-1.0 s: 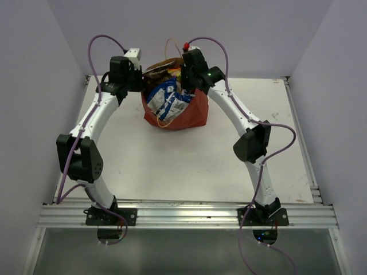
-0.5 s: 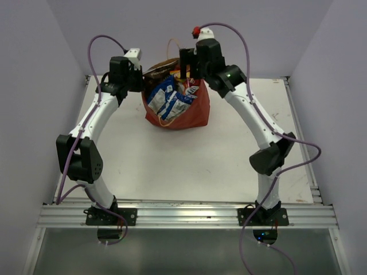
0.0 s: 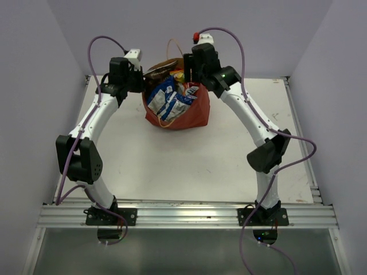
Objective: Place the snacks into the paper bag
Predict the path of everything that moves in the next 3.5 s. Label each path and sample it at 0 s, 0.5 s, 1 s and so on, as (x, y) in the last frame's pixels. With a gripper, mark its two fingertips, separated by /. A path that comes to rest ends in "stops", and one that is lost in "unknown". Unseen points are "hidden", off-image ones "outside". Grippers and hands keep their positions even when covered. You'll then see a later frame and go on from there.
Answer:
red paper bag filled with snacks: (176, 95) (176, 95) (176, 91) (181, 94) (183, 91) (184, 120) stops
robot's left gripper: (145, 84)/(145, 84) (146, 84)/(146, 84) (144, 81)/(144, 81) (146, 91)/(146, 91) (146, 80)/(146, 80) (147, 112)/(147, 112) (145, 111)/(149, 111) (117, 67)/(132, 66)
robot's right gripper: (189, 73)/(206, 72) (201, 90)/(207, 89) (207, 87)/(207, 87) (217, 99)/(217, 99) (222, 87)/(222, 87) (225, 120)/(225, 120) (222, 118)/(228, 117) (233, 87)/(256, 89)

